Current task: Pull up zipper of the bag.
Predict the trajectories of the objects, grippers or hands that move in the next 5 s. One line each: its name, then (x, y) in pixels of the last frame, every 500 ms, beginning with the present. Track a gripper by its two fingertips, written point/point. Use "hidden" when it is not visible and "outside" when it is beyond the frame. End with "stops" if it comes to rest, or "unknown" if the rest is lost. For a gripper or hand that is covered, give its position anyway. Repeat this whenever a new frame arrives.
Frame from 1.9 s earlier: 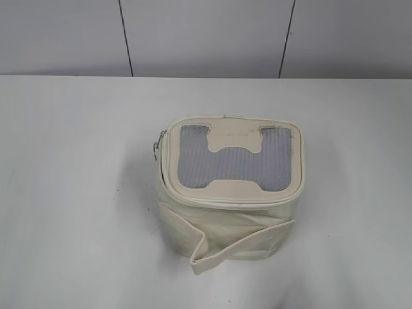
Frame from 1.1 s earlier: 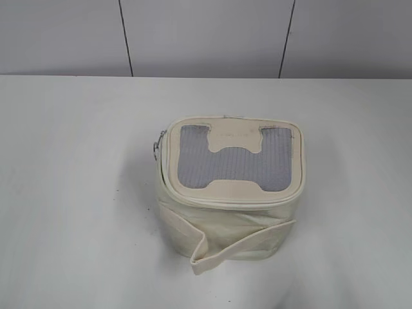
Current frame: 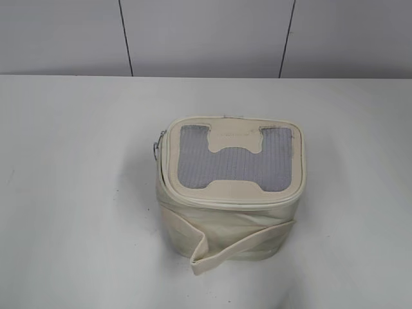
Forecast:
robot's left gripper: outside outside (53, 118)/(70, 120) (91, 139)/(107, 142) (98, 135)/(114, 137) (100, 136)/(116, 138) (100, 137)/(116, 138) (104, 135)/(119, 137) (128, 150)/(144, 156) (152, 156)/(169, 164) (160, 167)/(167, 170)
robot's right gripper: outside outside (311, 58)/(328, 48) (204, 71)/(217, 57) (199, 128)/(211, 113) (192, 130)/(203, 116) (195, 134)/(200, 127) (196, 128)/(198, 126) stops

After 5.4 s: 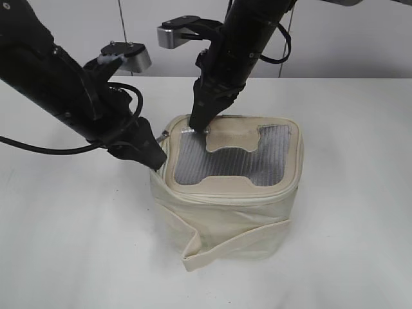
cream bag with mesh lid: (226, 187) (226, 187) (227, 187) (227, 187) (227, 187) (229, 186) (236, 183) (244, 180) (246, 179) (237, 181) (227, 181)
metal zipper pull with ring: (158, 145) (157, 145) (153, 146) (148, 158) (143, 176) (144, 194) (185, 199) (236, 200) (246, 198) (205, 201) (175, 199)
robot's left gripper: (151, 157)/(160, 162) (148, 141)/(160, 147) (153, 145)/(153, 146) (147, 158)/(147, 158) (140, 180)/(140, 180) (139, 195)/(140, 195) (176, 217)/(176, 217) (245, 211)/(245, 211) (263, 199)/(264, 199) (222, 214)/(222, 214) (170, 185)/(170, 185)
robot's right gripper: (197, 127)/(198, 125) (197, 127)/(198, 125) (197, 127)/(198, 125) (197, 127)/(199, 125) (196, 127)/(197, 126) (197, 127)/(198, 125) (198, 127)/(200, 125) (199, 127)/(200, 126) (199, 127)/(201, 125) (194, 126)/(196, 124) (186, 118)/(188, 117)

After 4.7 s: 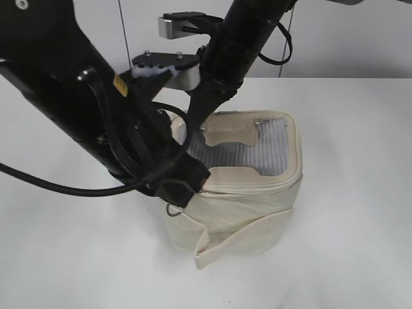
cream bag with mesh lid: (232, 182) (224, 181) (221, 180) (221, 179) (220, 180) (219, 183) (221, 186) (225, 186) (222, 187) (218, 187) (218, 187)
metal zipper pull with ring: (182, 202) (170, 196) (167, 197) (168, 197) (168, 198) (170, 204) (186, 212) (225, 213) (228, 219) (226, 224) (223, 223)
robot's left gripper: (189, 199)/(189, 199) (170, 186)/(170, 186) (170, 188)/(171, 188) (172, 190)/(172, 190) (172, 190)/(172, 190) (175, 193)/(175, 193) (186, 217)/(186, 217) (235, 205)/(235, 205) (224, 209)/(247, 211) (156, 131)/(187, 134) (133, 85)/(160, 90)
robot's right gripper: (191, 122)/(193, 121) (186, 118)/(188, 117) (180, 120)/(190, 114) (179, 118)/(189, 111) (181, 121)/(188, 116) (180, 123)/(182, 123) (180, 126)/(181, 125) (181, 127)/(182, 127) (178, 128)/(184, 126) (194, 113)/(216, 106) (244, 76)/(269, 74)

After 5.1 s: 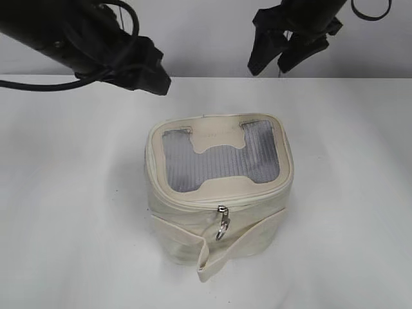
metal zipper pull with ring: (223, 223) (223, 223) (223, 223) (223, 224) (224, 225) (224, 228) (222, 233) (220, 236) (221, 234) (221, 233) (224, 233)
robot's left gripper: (138, 81)/(165, 87) (194, 72)/(215, 80) (228, 100)/(243, 110) (241, 111)/(255, 120) (248, 129)/(252, 132) (249, 130)/(250, 131) (247, 132)/(248, 133) (247, 132)/(248, 133) (249, 108)/(262, 117) (251, 102)/(268, 116) (260, 128)/(271, 138)
robot's right gripper: (251, 72)/(277, 71) (286, 104)/(314, 102) (333, 133)/(366, 130) (343, 152)/(378, 149) (334, 145)/(368, 144) (327, 156)/(358, 152) (318, 182)/(346, 175) (305, 170)/(332, 163) stops

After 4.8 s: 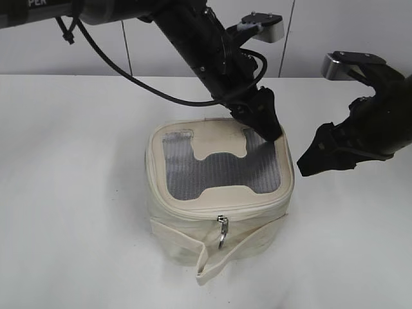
robot's left gripper: (258, 122)/(275, 137) (263, 135)/(265, 138) (257, 131)/(260, 134) (256, 131)/(259, 133) stops
robot's right gripper: (304, 169)/(331, 163) (303, 168)/(331, 162) (305, 165)/(332, 159) (285, 170)/(309, 162) (270, 164)/(283, 160) (279, 162)/(279, 162) (301, 169)/(301, 169) (291, 167)/(311, 161) (273, 163)/(291, 153) (271, 149)/(271, 149) (292, 159)/(292, 159)

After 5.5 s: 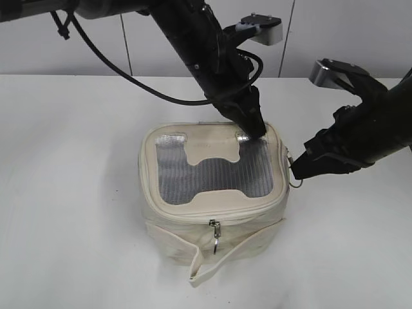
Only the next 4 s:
metal zipper pull with ring: (294, 171) (304, 189) (303, 194) (293, 187) (287, 182) (285, 179) (287, 169) (295, 166) (299, 177)
robot's right gripper: (300, 178)/(301, 178) (312, 192)/(312, 192) (324, 218)/(324, 218) (306, 209)/(306, 209) (305, 197)/(333, 187) (283, 197)/(309, 188) (279, 188)/(279, 188) (307, 196)/(307, 196) (311, 205)/(311, 205)

